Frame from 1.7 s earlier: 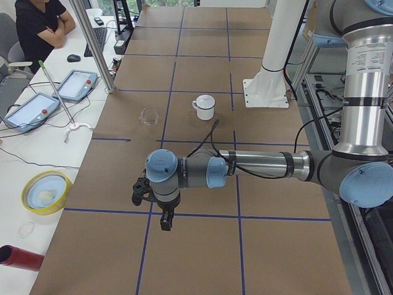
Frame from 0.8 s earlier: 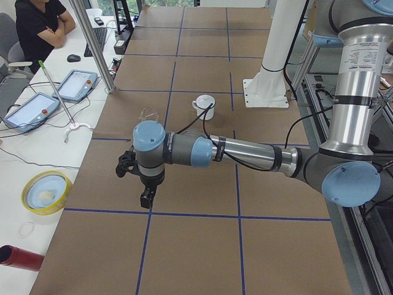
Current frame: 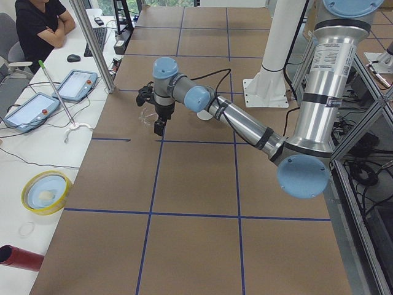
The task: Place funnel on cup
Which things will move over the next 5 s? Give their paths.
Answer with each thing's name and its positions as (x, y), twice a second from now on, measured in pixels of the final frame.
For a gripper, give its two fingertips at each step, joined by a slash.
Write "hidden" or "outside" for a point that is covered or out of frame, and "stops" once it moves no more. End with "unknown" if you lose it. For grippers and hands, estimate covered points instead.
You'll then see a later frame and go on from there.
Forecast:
white round lid: hidden hidden (205, 101) (205, 101) (205, 101) (205, 101) (205, 100) (204, 97) (203, 95) (198, 100) (190, 112)
robot's left gripper: (160, 136)/(168, 121) (177, 114)/(182, 101) (190, 107)/(194, 94) (202, 102)/(203, 91) (205, 102)/(205, 93) (205, 103)/(206, 95) (206, 102)/(206, 96) (206, 100)/(206, 96) (204, 94)/(204, 90) (194, 99)/(196, 95) (188, 113)/(190, 109)

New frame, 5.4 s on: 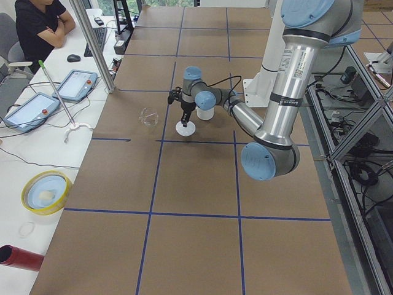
clear glass funnel: (149, 117) (149, 117) (149, 117) (149, 117) (149, 117) (149, 117) (149, 117) (150, 115) (150, 112) (152, 109) (167, 102)
robot's left gripper: (185, 126)/(187, 122) (186, 130)/(188, 125) (186, 130)/(188, 126) (189, 130)/(193, 119) (183, 119)/(183, 106) (165, 116)/(158, 104) (154, 116)/(145, 103) (152, 116)/(143, 104) (149, 114)/(145, 108) (147, 102)/(147, 101) (155, 86)/(155, 85)

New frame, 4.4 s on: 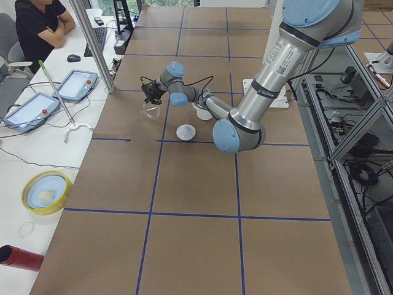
clear glass funnel: (150, 110) (166, 103) (181, 96) (196, 88) (203, 87) (206, 92) (207, 95) (206, 98) (206, 100) stops
robot's left gripper: (147, 104)/(147, 103) (154, 88)/(153, 86) (169, 82)/(168, 80) (192, 83)/(192, 82) (208, 85)/(208, 84) (207, 89)/(207, 88) (206, 92)/(206, 91) (208, 94)/(207, 89) (208, 90)/(207, 81) (197, 84)/(197, 73) (174, 92)/(177, 80)

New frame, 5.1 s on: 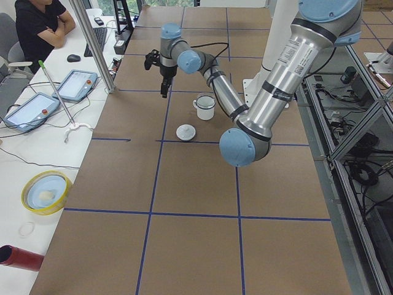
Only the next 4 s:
robot's left gripper: (164, 99)/(169, 87) (139, 154)/(149, 138) (154, 204)/(162, 183) (173, 221)/(178, 198) stops

